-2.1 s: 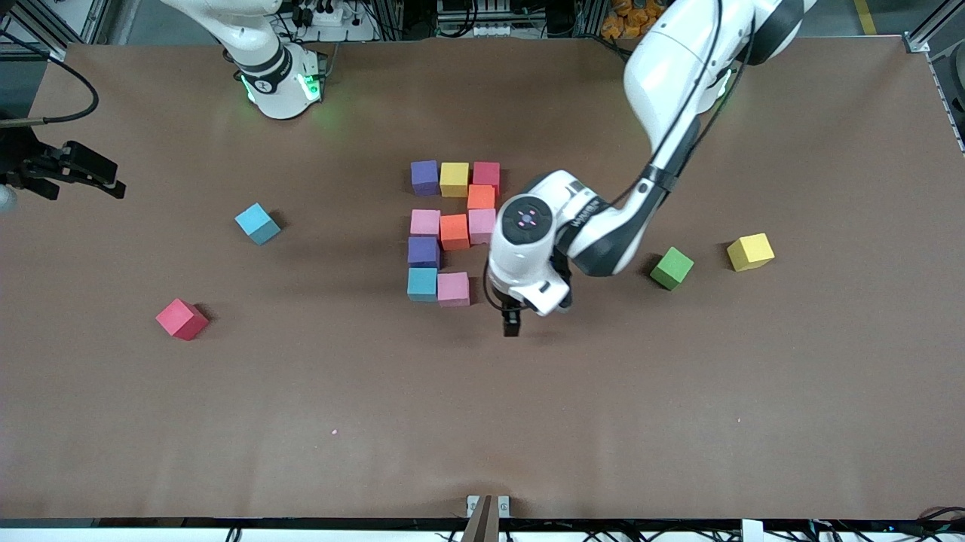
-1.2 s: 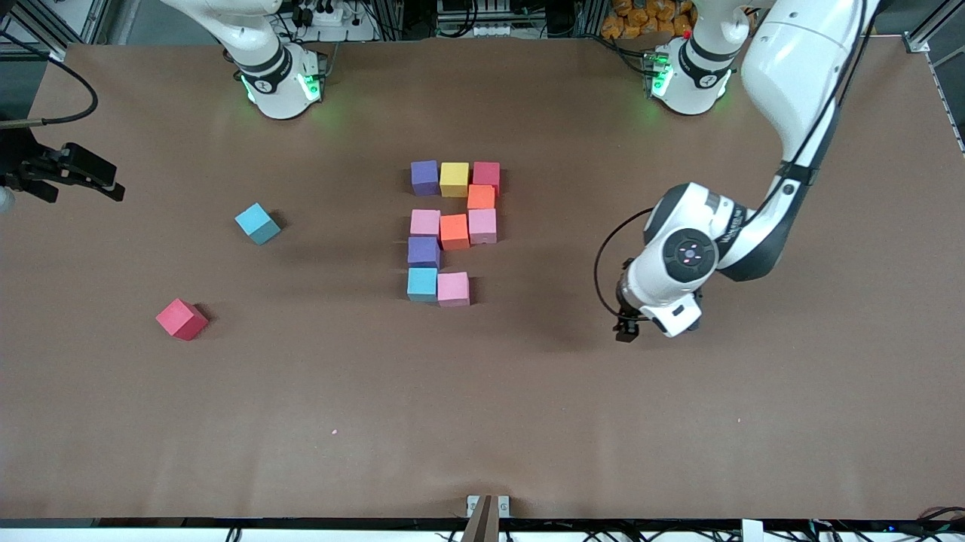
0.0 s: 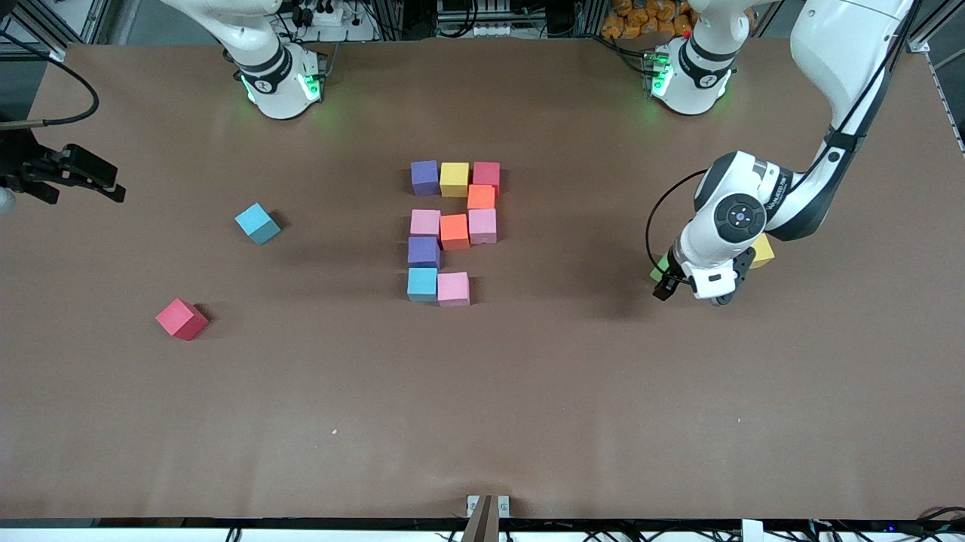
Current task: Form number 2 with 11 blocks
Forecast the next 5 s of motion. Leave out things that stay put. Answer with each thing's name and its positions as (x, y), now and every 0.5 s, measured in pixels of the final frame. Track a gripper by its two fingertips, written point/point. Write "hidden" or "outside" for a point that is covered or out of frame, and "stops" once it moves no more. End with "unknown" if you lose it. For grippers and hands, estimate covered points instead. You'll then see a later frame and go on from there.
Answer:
green block: (673, 268) (671, 268) (668, 277) (666, 285) (654, 293) (597, 298) (540, 299) (509, 296) (494, 294) (489, 292) (486, 291)
robot's left gripper: (660, 290)/(679, 257) (668, 289)/(686, 257) (660, 286)/(679, 255) (665, 283)/(677, 264) (656, 304)/(662, 284) (590, 314)/(595, 291) (537, 310)/(539, 287) (504, 305)/(506, 283) (492, 304)/(494, 282) (486, 303)/(488, 281) (485, 302)/(487, 280)

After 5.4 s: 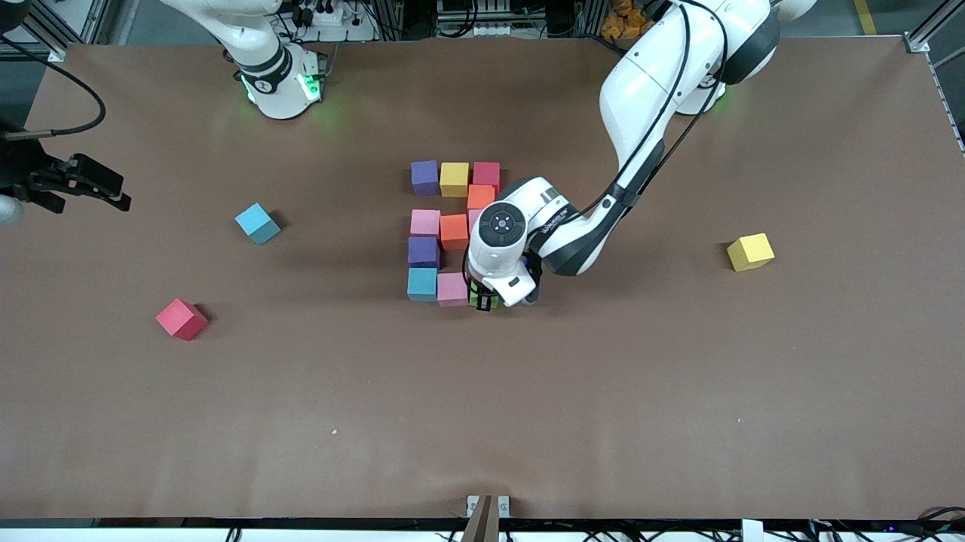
robot's left gripper: (481, 301)/(484, 280) (482, 308)/(485, 273) (482, 309)/(486, 271) (495, 303)/(500, 262) (558, 330)/(565, 286) (625, 351)/(638, 305) (705, 344)/(729, 301) (729, 272)/(769, 239) (738, 239)/(785, 216) (754, 224)/(812, 216) (779, 189)/(845, 188)

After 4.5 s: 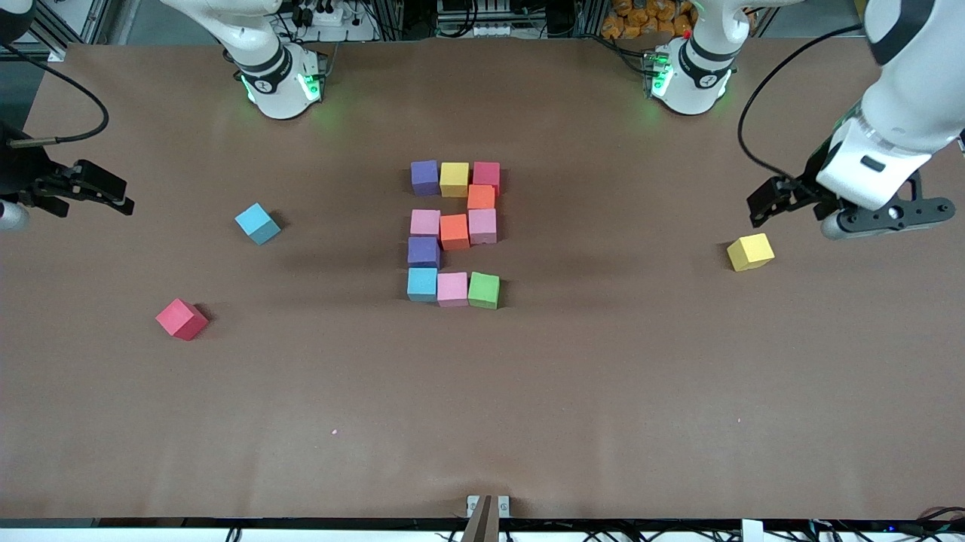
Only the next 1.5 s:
robot's left gripper: (755, 224)/(813, 216) (779, 189)/(845, 188) stops

